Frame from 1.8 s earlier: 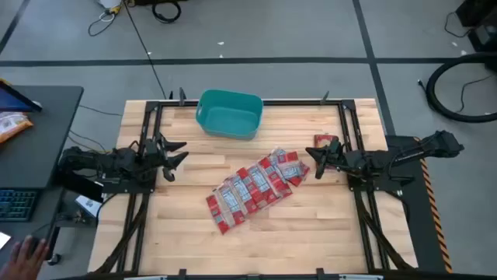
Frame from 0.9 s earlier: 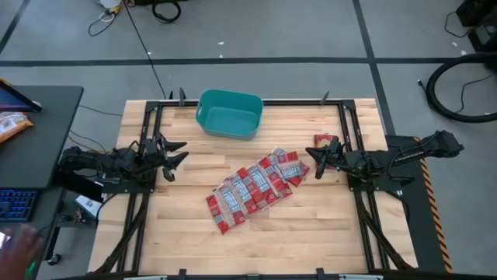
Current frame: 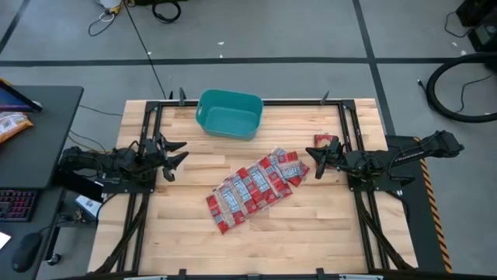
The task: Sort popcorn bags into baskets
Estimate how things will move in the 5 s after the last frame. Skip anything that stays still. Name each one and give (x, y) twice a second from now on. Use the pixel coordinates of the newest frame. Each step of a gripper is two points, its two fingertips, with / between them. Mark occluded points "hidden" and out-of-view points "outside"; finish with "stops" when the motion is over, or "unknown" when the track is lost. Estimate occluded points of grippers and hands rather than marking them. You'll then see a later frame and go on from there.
robot's left gripper: (187, 143)/(189, 152) (187, 143)/(189, 152) (187, 143)/(189, 152) (187, 143)/(189, 152) (187, 143)/(188, 151) (184, 140)/(181, 144) (179, 136)/(175, 138) (163, 121)/(157, 123) (162, 123)/(159, 127) (176, 129)/(174, 134) (189, 133)/(189, 139)
robot's right gripper: (306, 149)/(306, 148) (306, 149)/(306, 148) (306, 149)/(306, 148) (306, 149)/(306, 148) (306, 149)/(306, 148) (306, 149)/(306, 148) (305, 147)/(306, 147) (321, 122)/(321, 122) (326, 114)/(326, 114) (297, 128)/(297, 128) (291, 148)/(292, 147)

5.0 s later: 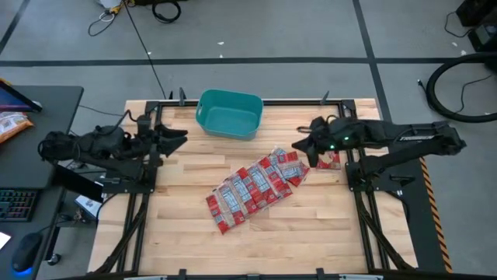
red popcorn bag: (289, 169) (289, 169) (289, 169) (289, 169) (289, 169) (288, 169) (286, 164) (281, 156) (276, 147) (269, 143) (266, 144)
robot's left gripper: (189, 133)/(189, 139) (192, 134)/(193, 139) (192, 134)/(192, 139) (192, 134)/(193, 139) (192, 135)/(193, 139) (192, 134)/(193, 139) (198, 136)/(200, 142) (207, 131)/(211, 135) (206, 122)/(212, 123) (191, 107)/(200, 109) (189, 119)/(197, 122)
robot's right gripper: (291, 148)/(292, 147) (297, 168)/(301, 162) (293, 156)/(299, 151) (293, 157)/(298, 152) (290, 162)/(295, 159) (290, 162)/(292, 161) (294, 157)/(295, 157) (298, 148)/(298, 148) (293, 145)/(293, 144) (285, 143)/(285, 143) (283, 146)/(283, 146)

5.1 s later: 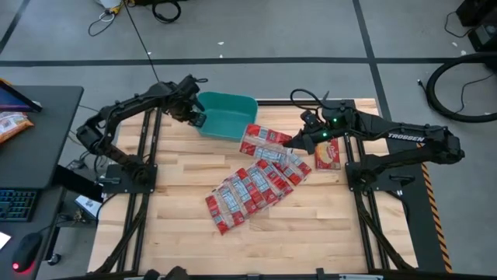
teal plastic basket: (225, 117) (229, 124) (234, 132) (237, 138) stops
red popcorn bag: (266, 144) (265, 143) (264, 142) (261, 141) (247, 136) (236, 136) (236, 147) (239, 149) stops
robot's left gripper: (188, 121)/(196, 124) (195, 137)/(203, 140) (204, 152)/(210, 155) (197, 131)/(204, 135) (196, 110)/(200, 113) (195, 108)/(198, 111) (195, 108)/(198, 111) (196, 109)/(199, 112) (198, 113)/(202, 116) stops
robot's right gripper: (283, 145)/(283, 145) (283, 146)/(283, 146) (283, 143)/(283, 143) (275, 142)/(275, 142) (254, 134)/(254, 134) (246, 134)/(246, 133) (244, 143)/(245, 141) (257, 129)/(259, 125) (282, 140)/(284, 135) (300, 152)/(303, 147) (299, 163)/(302, 159)

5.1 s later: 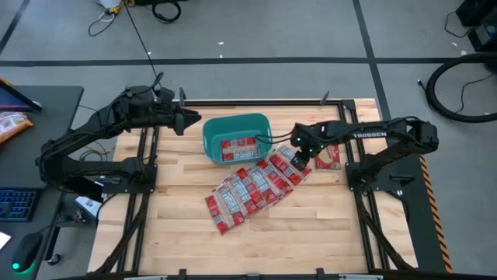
red popcorn bag: (289, 166) (289, 166) (289, 166) (289, 166) (288, 166) (286, 166) (272, 157) (259, 148) (238, 137) (231, 139) (234, 143)
robot's left gripper: (199, 113)/(203, 117) (199, 113)/(203, 117) (199, 114)/(203, 116) (199, 113)/(203, 116) (199, 113)/(203, 117) (199, 113)/(203, 117) (199, 113)/(203, 117) (200, 114)/(204, 117) (205, 119)/(208, 121) (194, 101)/(192, 104) (194, 101)/(192, 103)
robot's right gripper: (296, 160)/(300, 156) (300, 166)/(304, 163) (301, 166)/(305, 162) (302, 171)/(307, 167) (302, 169)/(303, 168) (302, 170)/(303, 169) (291, 163)/(291, 163) (276, 157)/(276, 157) (254, 142)/(254, 142) (246, 134)/(246, 133) (244, 138)/(243, 135)

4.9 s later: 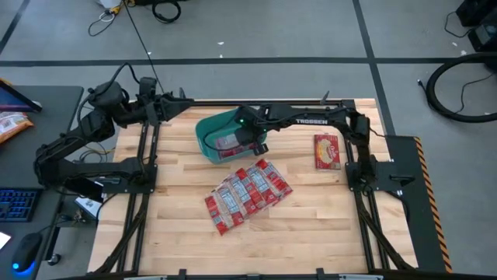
teal plastic basket: (231, 135) (231, 135) (241, 135) (252, 137) (255, 138) (255, 138) (255, 138) (252, 135) stops
red popcorn bag: (235, 146) (235, 146) (244, 146) (255, 147) (257, 148) (257, 148) (257, 148) (255, 145) stops
red popcorn bag: (234, 143) (235, 143) (245, 144) (255, 145) (258, 146) (258, 146) (258, 146) (255, 144) stops
robot's left gripper: (195, 101)/(192, 103) (196, 105)/(195, 107) (198, 112)/(202, 114) (201, 114)/(206, 116) (210, 125)/(217, 127) (229, 136)/(235, 139) (235, 129)/(241, 133) (231, 118)/(237, 123) (235, 112)/(239, 118) (226, 117)/(229, 125) (221, 124)/(223, 133)
robot's right gripper: (245, 139)/(244, 137) (247, 127)/(247, 119) (270, 131)/(271, 125) (288, 142)/(290, 136) (286, 121)/(290, 114) (292, 128)/(296, 121) (291, 137)/(294, 130) (298, 146)/(301, 139) (285, 172)/(289, 167) (284, 187)/(289, 182) (277, 188)/(284, 183)

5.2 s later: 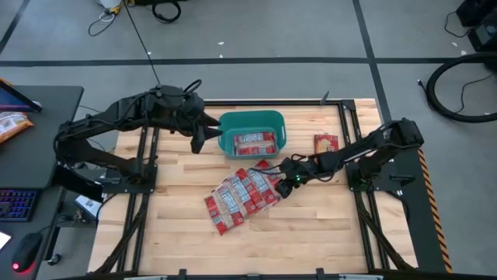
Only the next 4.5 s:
red popcorn bag: (269, 181) (270, 180) (271, 171) (260, 150) (257, 144) (255, 137) stops
robot's left gripper: (221, 125)/(223, 133) (221, 125)/(224, 133) (219, 116)/(223, 123) (223, 110)/(227, 117) (225, 109)/(229, 116) (225, 111)/(229, 119) (212, 138)/(216, 146) (215, 145)/(219, 153) (215, 145)/(219, 153) (208, 175)/(210, 183)
robot's right gripper: (275, 190)/(280, 185) (279, 187)/(279, 186) (286, 181)/(287, 180) (274, 148)/(274, 147) (267, 131)/(268, 128) (272, 129)/(274, 123) (273, 136)/(275, 130) (297, 148)/(300, 142) (307, 140)/(311, 135) (305, 153)/(310, 149)

